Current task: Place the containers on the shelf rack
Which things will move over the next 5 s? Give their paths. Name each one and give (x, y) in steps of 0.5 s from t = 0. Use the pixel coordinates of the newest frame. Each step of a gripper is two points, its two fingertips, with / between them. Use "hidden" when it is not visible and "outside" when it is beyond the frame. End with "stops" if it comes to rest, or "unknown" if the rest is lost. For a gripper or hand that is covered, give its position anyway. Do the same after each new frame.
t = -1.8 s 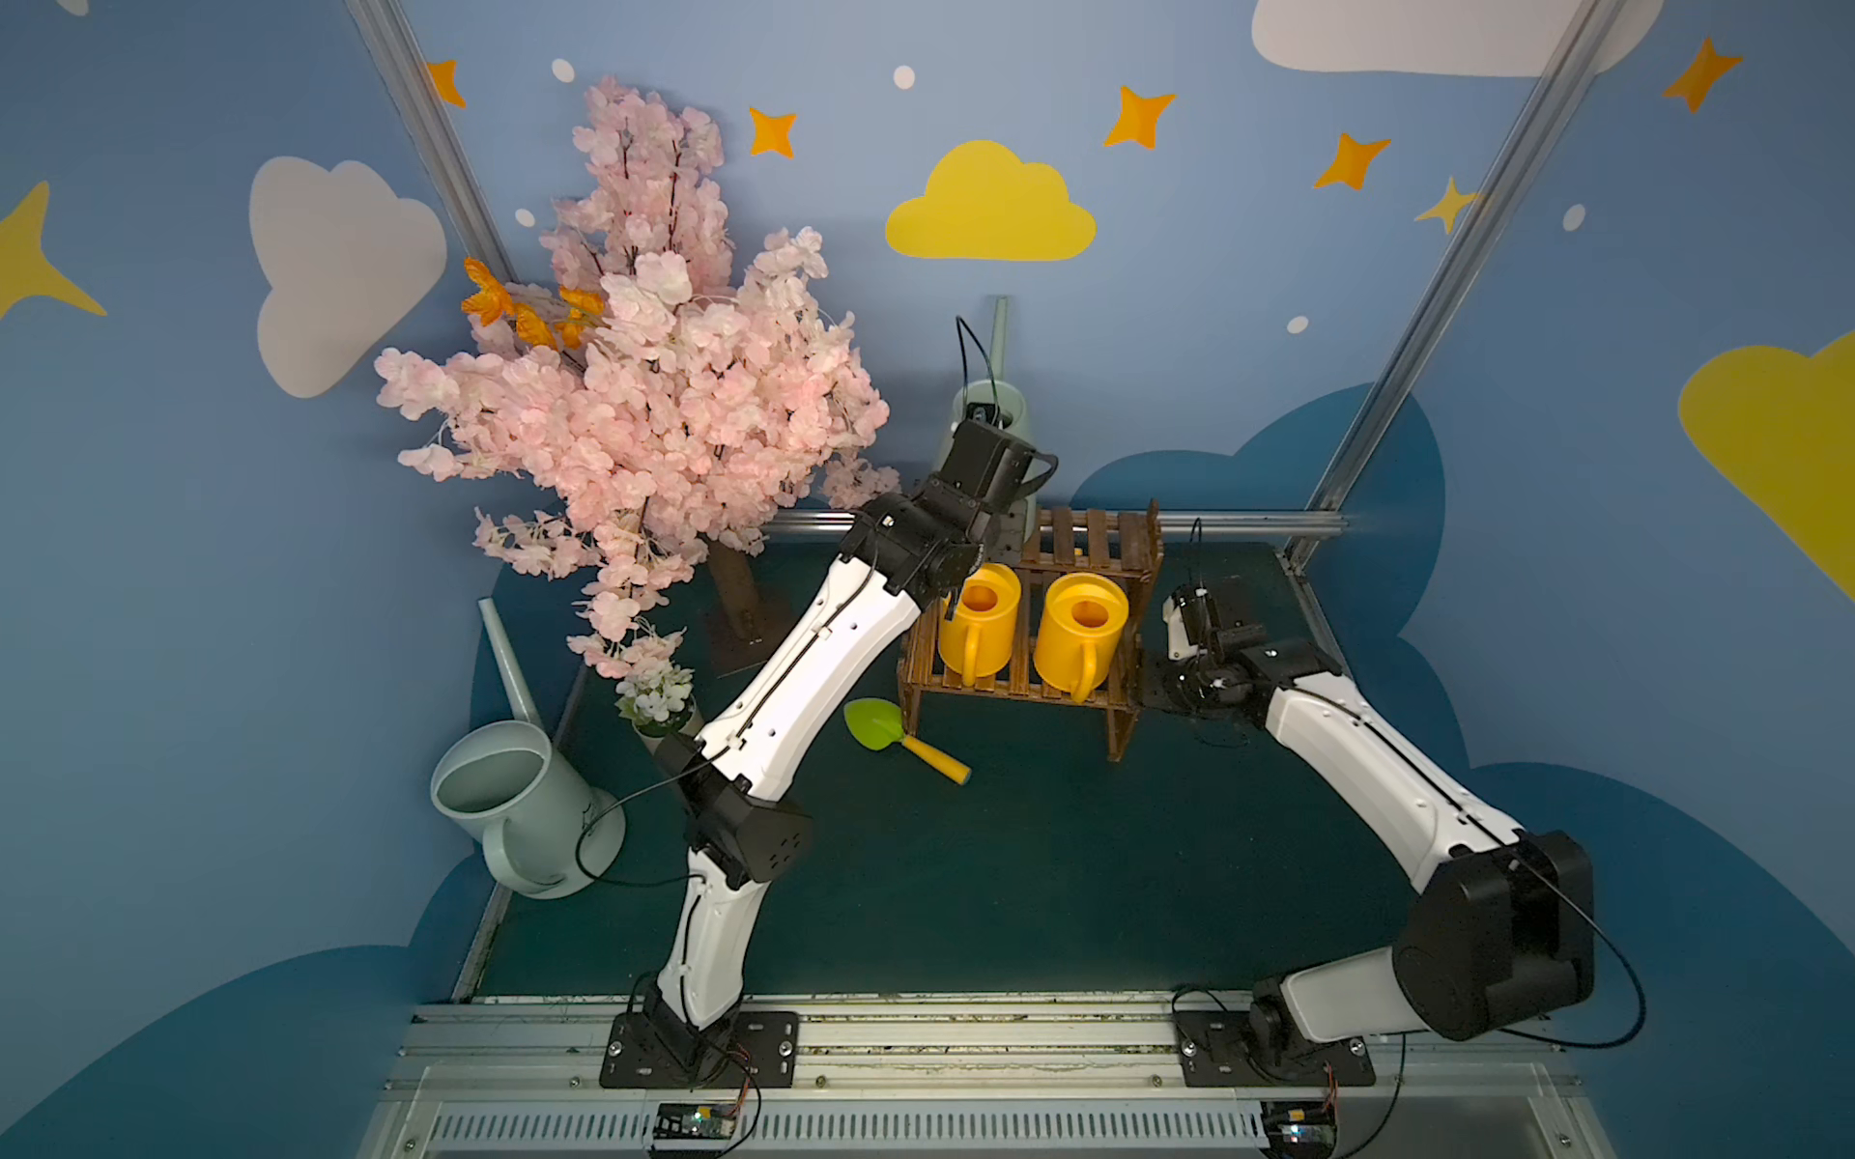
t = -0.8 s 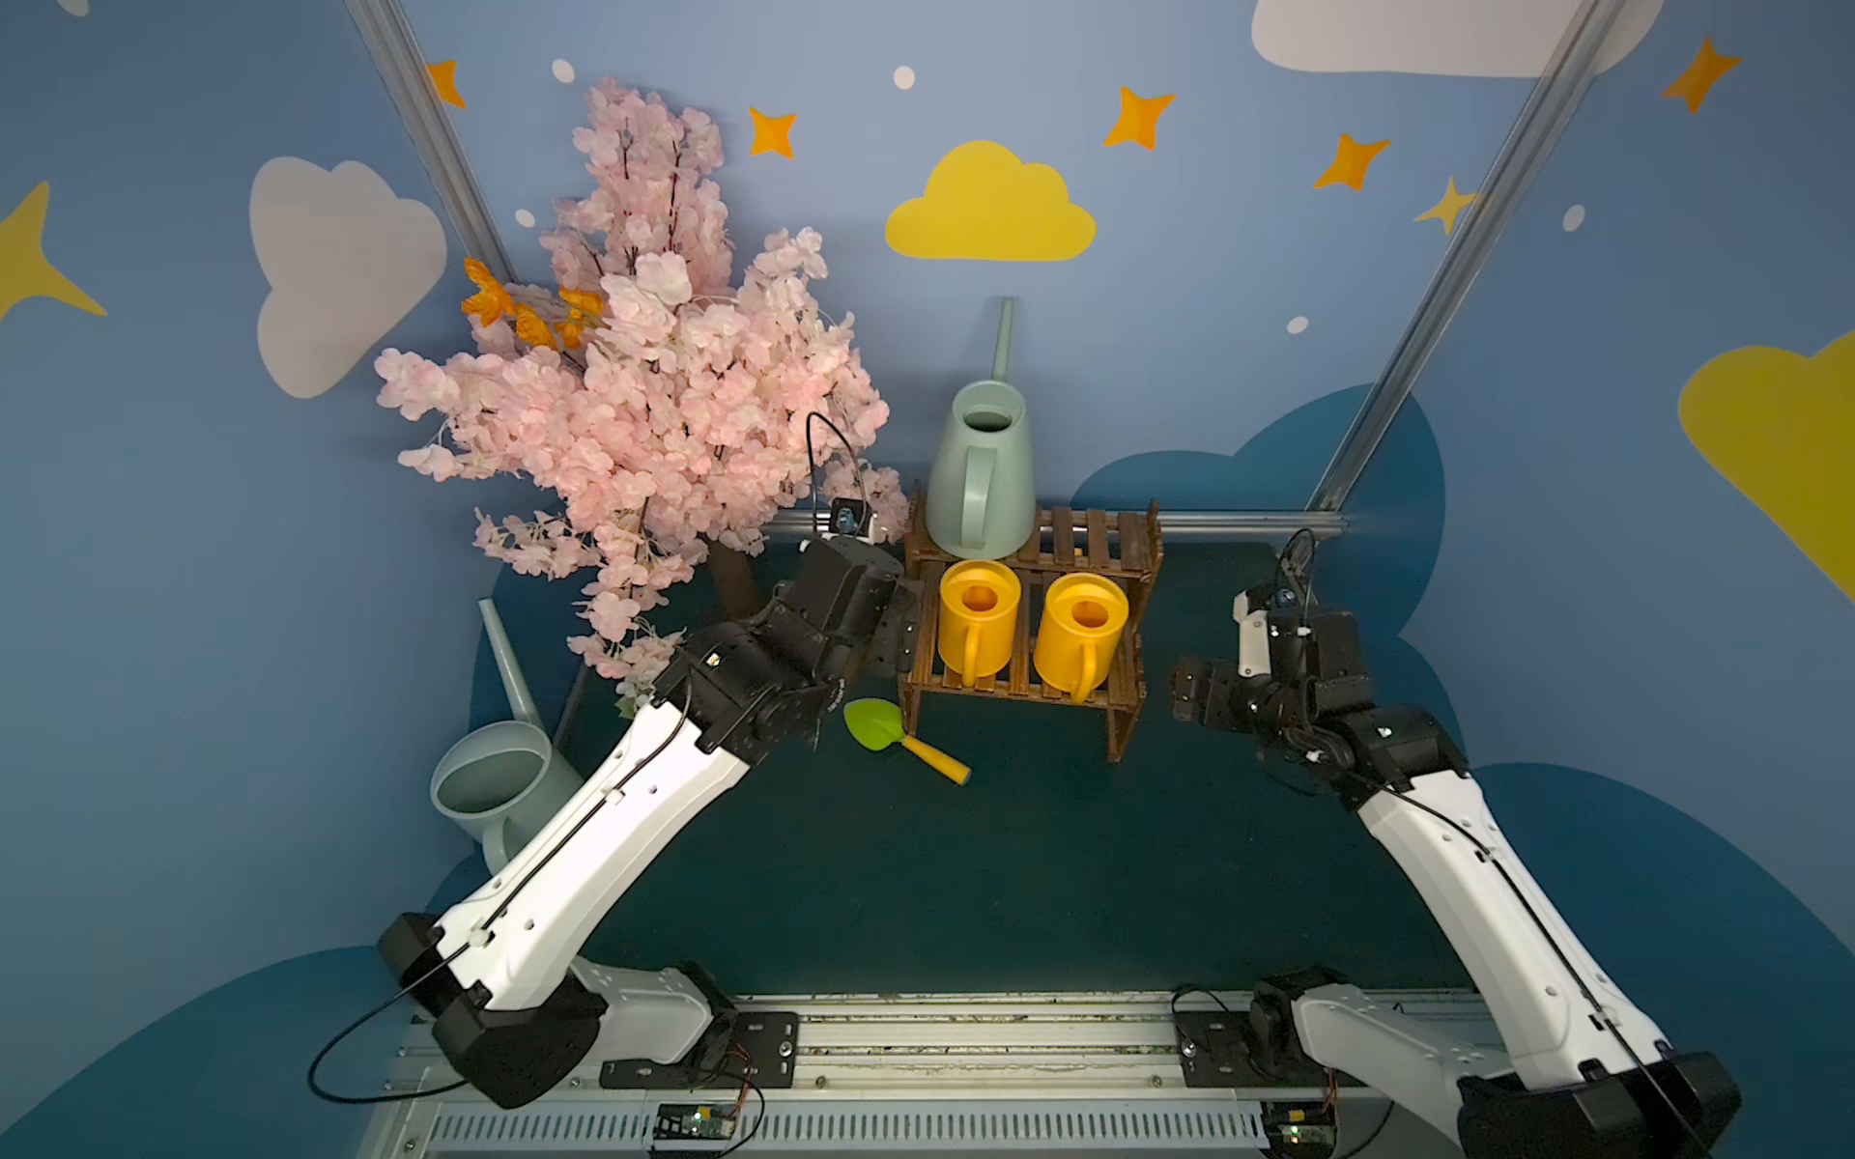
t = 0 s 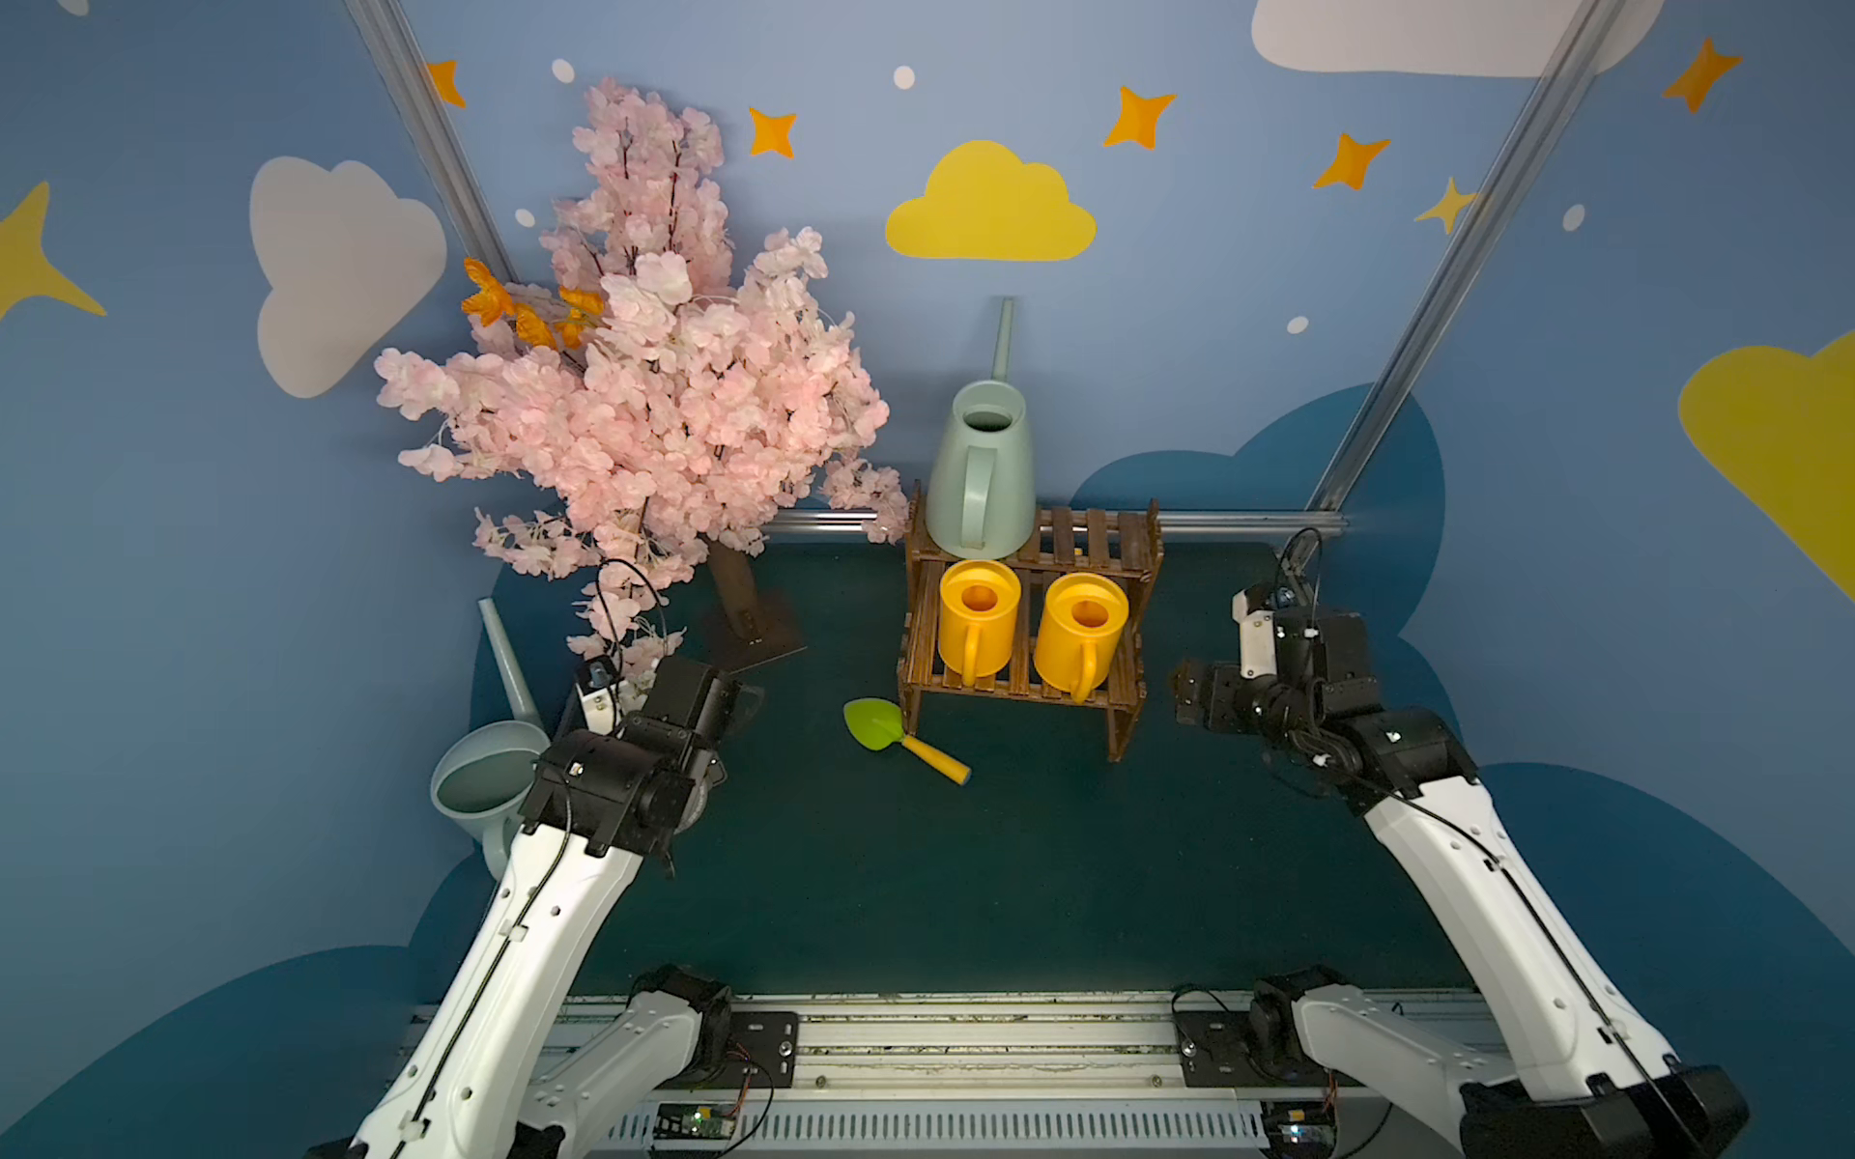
large pale blue watering can: (525, 794) (525, 794) (525, 794) (525, 794) (525, 794) (525, 794) (532, 794) (541, 794) (551, 793) (565, 792) (579, 791)
left gripper: (713, 710)/(756, 704) (631, 760)/(681, 756) (562, 799)/(617, 796) (544, 804)/(601, 801) (527, 821)/(581, 818) (514, 834)/(564, 831) (521, 832)/(561, 829) (531, 830)/(558, 827) (544, 828)/(564, 825) (564, 825)/(584, 822) (582, 824)/(602, 820)
right gripper: (1177, 672)/(1180, 716) (1177, 674)/(1180, 719) (1176, 675)/(1179, 721) (1173, 677)/(1176, 723) (1172, 681)/(1175, 727) (1172, 687)/(1175, 734) (1177, 701)/(1180, 748) stops

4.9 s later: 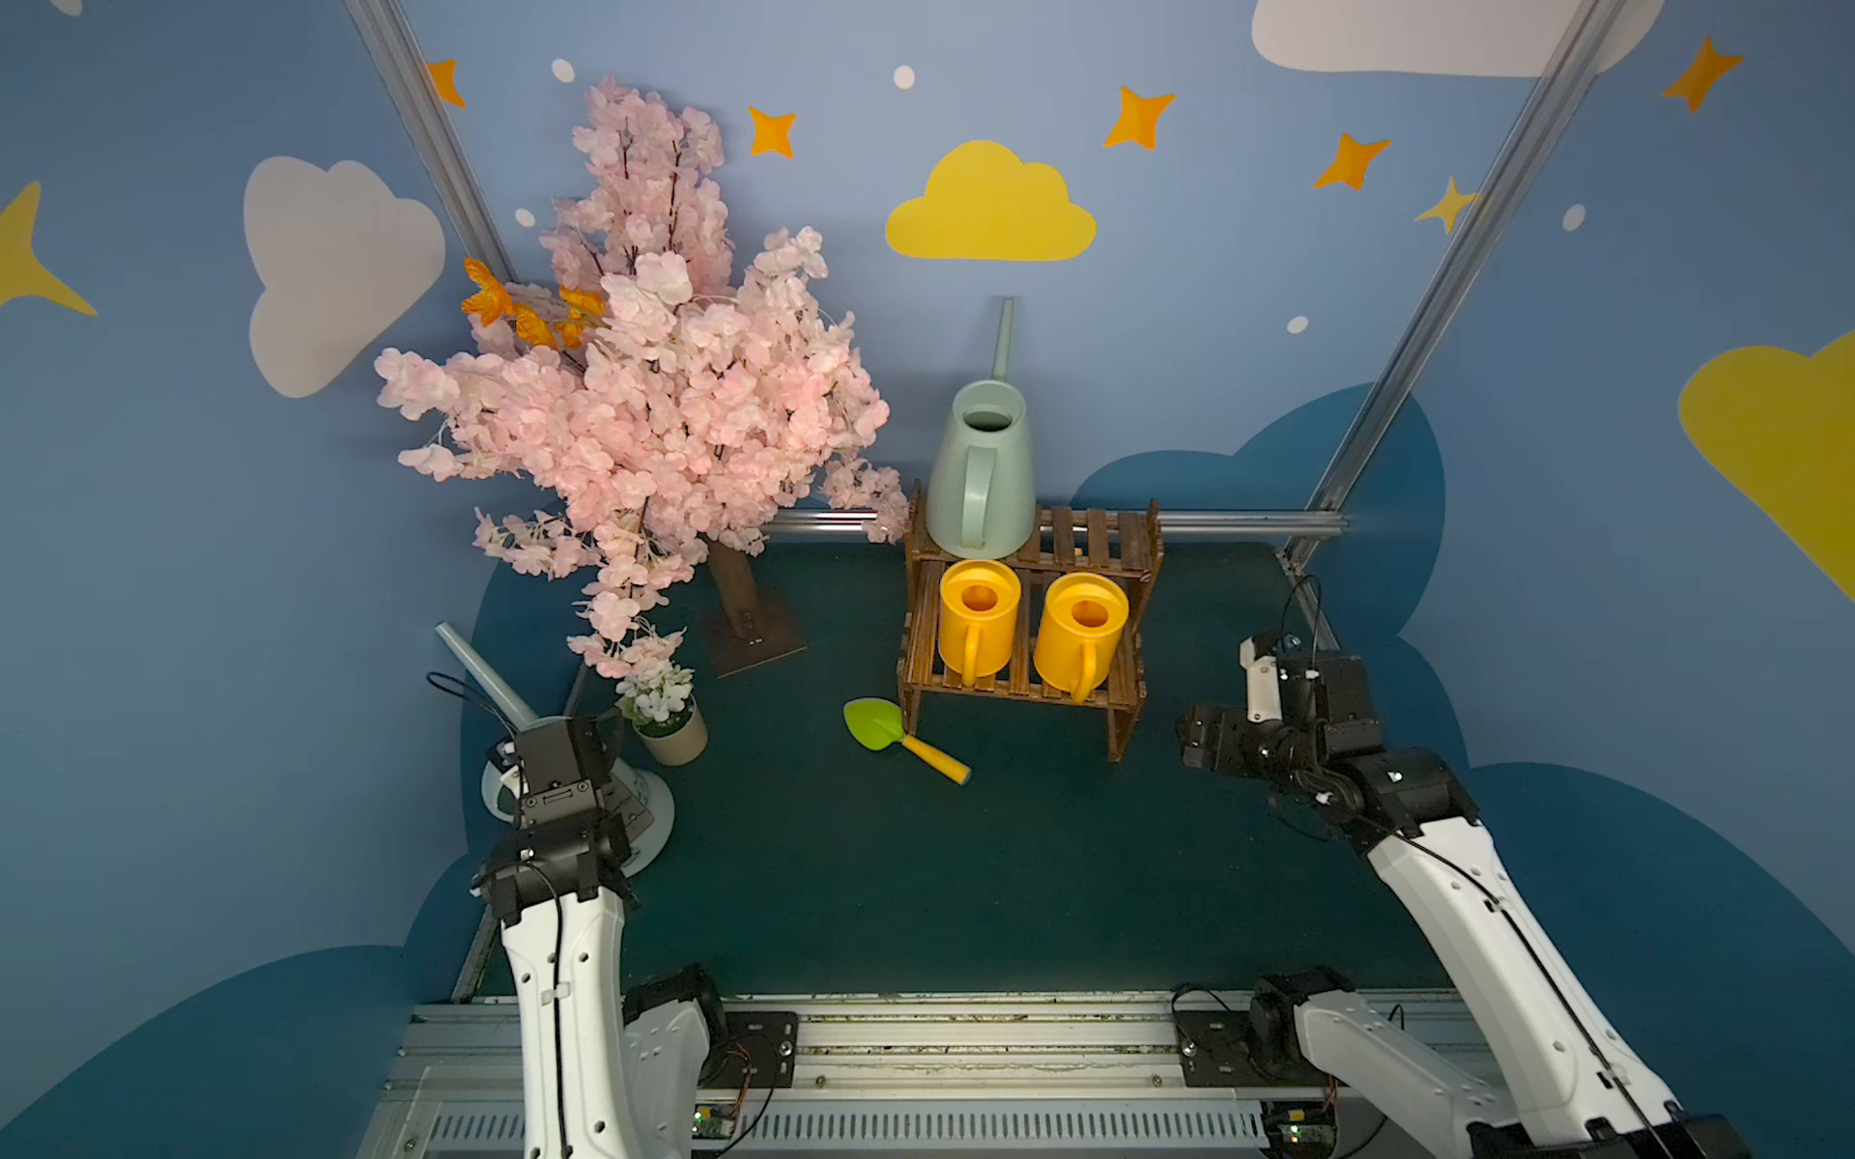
large pale blue watering can: (577, 791) (586, 793) (602, 794) (641, 794) (679, 794) (723, 788) (785, 759) (817, 762) stops
left gripper: (580, 823)/(600, 820) (591, 826)/(611, 822) (609, 828)/(630, 823) (656, 825)/(676, 821) (702, 822)/(722, 819) (752, 817)/(771, 814) (815, 803)/(832, 800) (835, 803)/(852, 800) (826, 803)/(858, 800) (829, 777)/(855, 801) (760, 717)/(776, 763)
right gripper: (1183, 713)/(1186, 759) (1183, 716)/(1186, 762) (1183, 719)/(1186, 766) (1184, 723)/(1188, 770) (1185, 727)/(1190, 773) (1185, 731)/(1191, 777) (1183, 733)/(1191, 779) (1186, 736)/(1194, 779) (1186, 736)/(1197, 779) (1188, 720)/(1209, 778) (1002, 792)/(1018, 847)

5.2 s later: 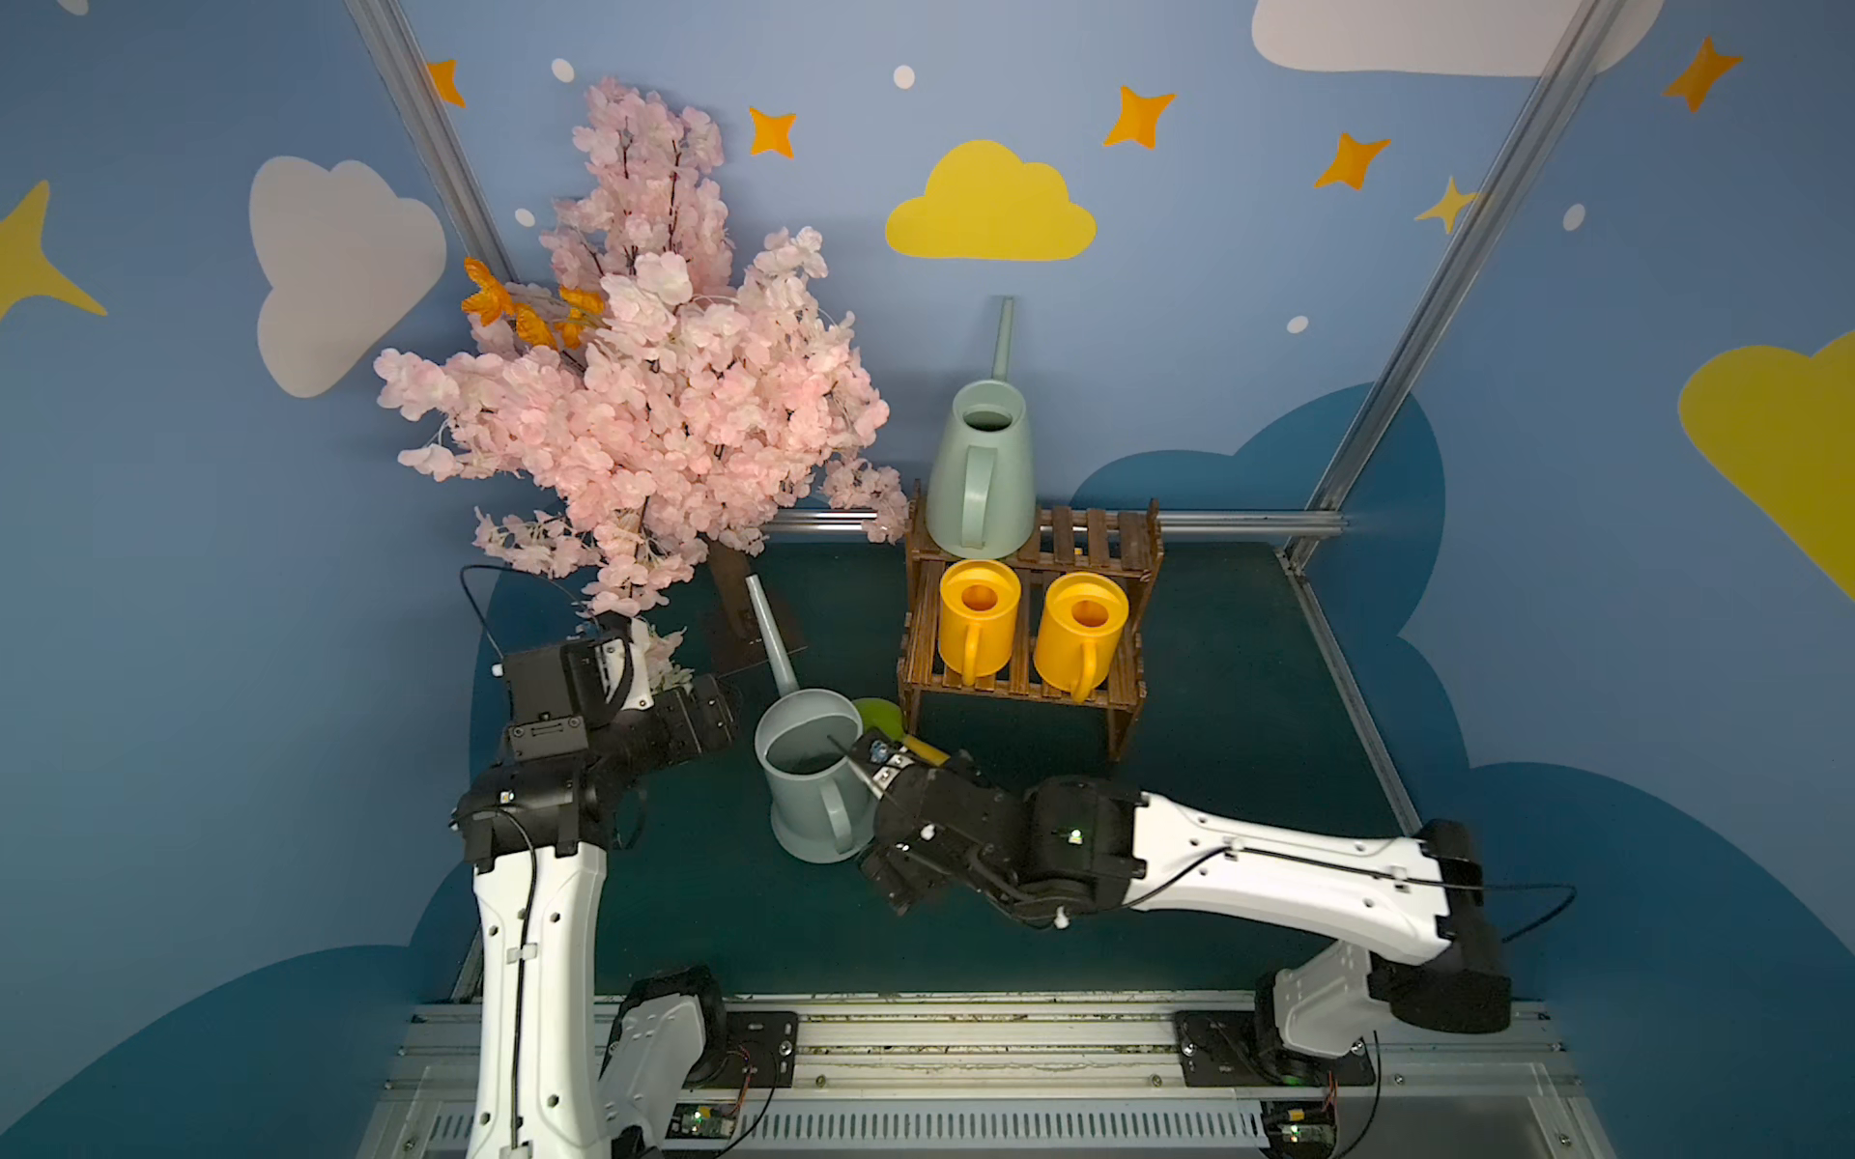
large pale blue watering can: (817, 765) (819, 766) (821, 767) (823, 768) (862, 784) (904, 772) (956, 629) (1123, 450) (1230, 390) (1170, 422) (1127, 438)
left gripper: (710, 690)/(728, 736) (711, 699)/(730, 747) (712, 709)/(733, 757) (713, 719)/(736, 768) (732, 710)/(740, 766) (763, 709)/(747, 774) (806, 719)/(766, 793) (884, 726)/(835, 800) (955, 723)/(901, 793) stops
right gripper: (878, 849)/(887, 895) (860, 837)/(859, 881) (841, 826)/(831, 866) (823, 814)/(803, 852) (902, 833)/(888, 858) (973, 828)/(960, 847) (1031, 709)/(1017, 728) (1161, 546)/(1145, 566) (1235, 468)/(1217, 486) (1187, 475)/(1170, 492) (1152, 482)/(1134, 497)

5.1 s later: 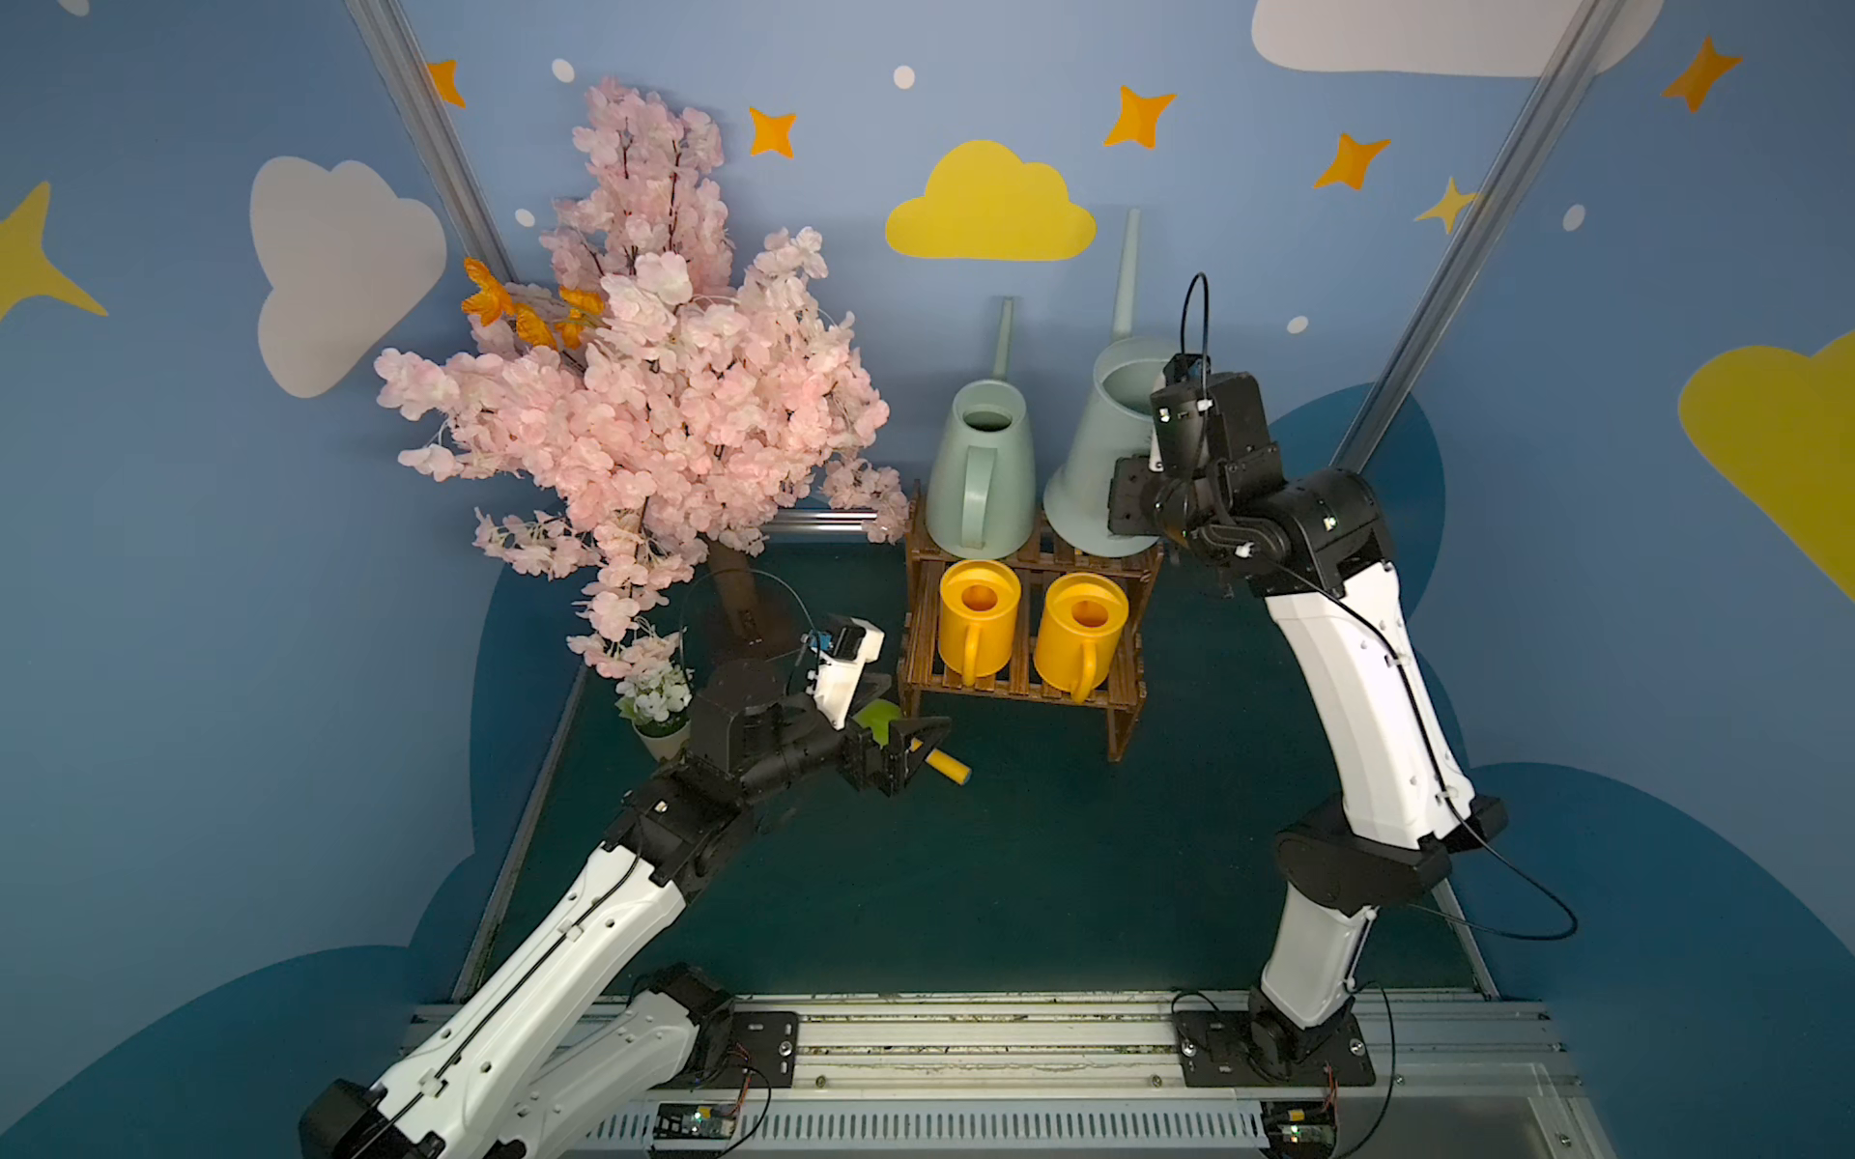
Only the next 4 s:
left gripper: (951, 716)/(901, 788) (948, 721)/(901, 791) (946, 724)/(900, 794) (945, 727)/(899, 797) (943, 726)/(897, 797) (942, 724)/(896, 797) (919, 727)/(887, 794) (875, 721)/(864, 788) (806, 742)/(803, 800)
right gripper: (1145, 484)/(1127, 498) (1135, 489)/(1118, 503) (1131, 491)/(1113, 505) (1127, 493)/(1110, 507) (1135, 485)/(1107, 507) (1142, 478)/(1104, 507) (1142, 472)/(1145, 545) (1243, 643)/(1235, 704) (1261, 727)/(1243, 768)

